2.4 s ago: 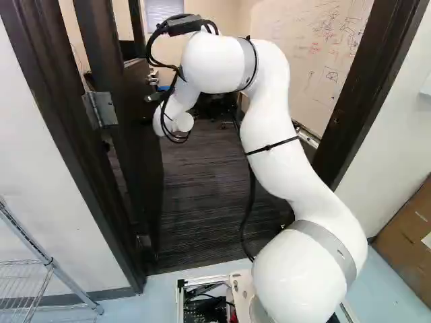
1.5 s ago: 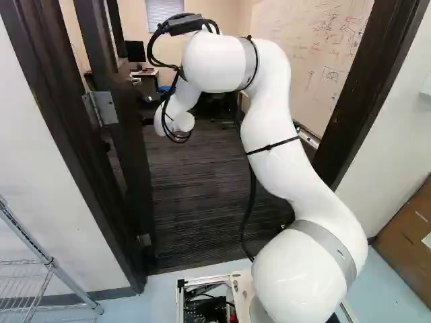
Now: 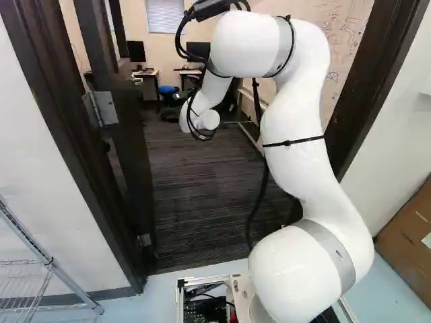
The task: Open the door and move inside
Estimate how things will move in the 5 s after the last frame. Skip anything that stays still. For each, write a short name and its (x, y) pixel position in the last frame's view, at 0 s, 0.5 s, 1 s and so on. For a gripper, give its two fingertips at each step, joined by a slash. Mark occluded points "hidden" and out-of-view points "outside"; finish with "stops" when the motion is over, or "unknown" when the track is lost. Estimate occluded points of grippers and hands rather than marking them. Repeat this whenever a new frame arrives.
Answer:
robot's right gripper: (171, 117)/(192, 112) (180, 118)/(201, 113) (187, 120)/(208, 115) (192, 122)/(214, 118) (194, 123)/(216, 118) (198, 124)/(222, 120) (206, 129)/(231, 125) (214, 136)/(242, 134) (220, 143)/(249, 141) (223, 146)/(252, 145) (223, 146)/(252, 145)

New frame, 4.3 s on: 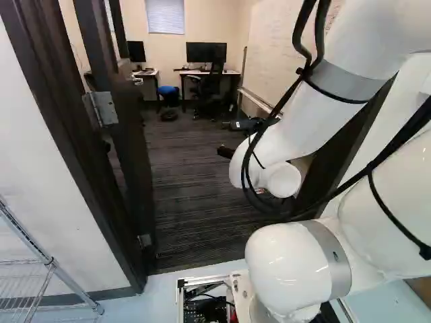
dark wooden door: (123, 113) (123, 113) (123, 113) (126, 113) (121, 117) (112, 123) (103, 129) (92, 136) (76, 152) (67, 165) (61, 174)

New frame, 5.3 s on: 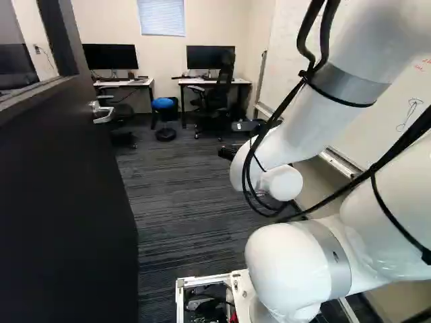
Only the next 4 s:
dark wooden door: (58, 178) (53, 188) (48, 202) (42, 233) (29, 264) (17, 296) (9, 314) hidden hidden

